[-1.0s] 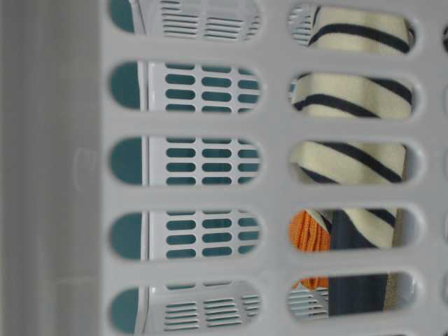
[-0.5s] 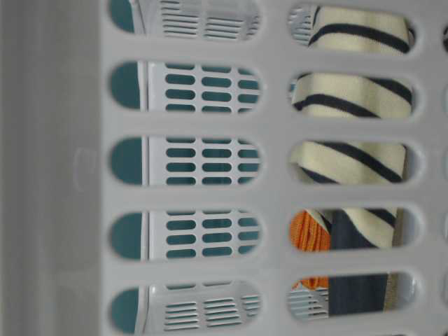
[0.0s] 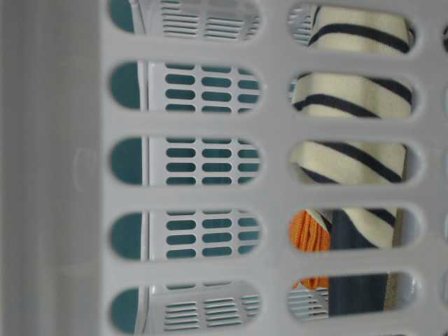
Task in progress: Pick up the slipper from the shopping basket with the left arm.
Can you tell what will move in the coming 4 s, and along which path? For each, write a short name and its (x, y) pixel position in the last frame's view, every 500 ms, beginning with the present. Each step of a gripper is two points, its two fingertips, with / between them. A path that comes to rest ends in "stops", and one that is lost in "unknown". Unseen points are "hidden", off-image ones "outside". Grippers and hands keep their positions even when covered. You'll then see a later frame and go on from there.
striped slipper: (358, 162) (358, 162) (360, 162) (361, 161) hidden hidden hidden (91, 168) (91, 168)
robot gripper: outside (188, 147)/(183, 132) (255, 152)/(250, 133) (322, 156)/(317, 134) outside outside outside outside outside

